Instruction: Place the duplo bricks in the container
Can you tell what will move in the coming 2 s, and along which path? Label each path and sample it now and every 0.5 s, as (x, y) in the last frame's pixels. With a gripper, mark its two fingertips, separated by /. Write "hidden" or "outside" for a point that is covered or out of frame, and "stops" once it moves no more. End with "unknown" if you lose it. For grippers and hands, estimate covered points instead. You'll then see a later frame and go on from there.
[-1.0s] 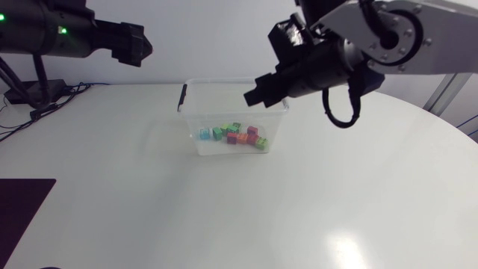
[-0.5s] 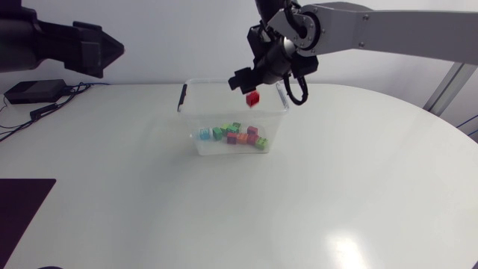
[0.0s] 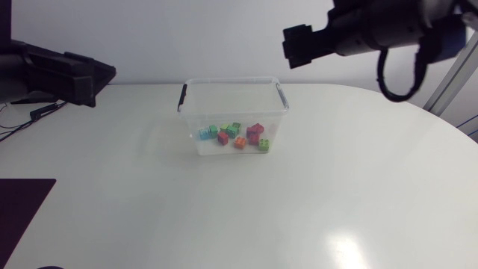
robot's left gripper: (73, 66)/(122, 81) (25, 87)/(80, 100) outside/(59, 129) outside/(57, 151) (33, 153)/(84, 160)
robot's right gripper: (284, 54)/(325, 43) (380, 76)/(433, 69) (422, 118)/outside (433, 149)/outside (400, 156)/(451, 155)

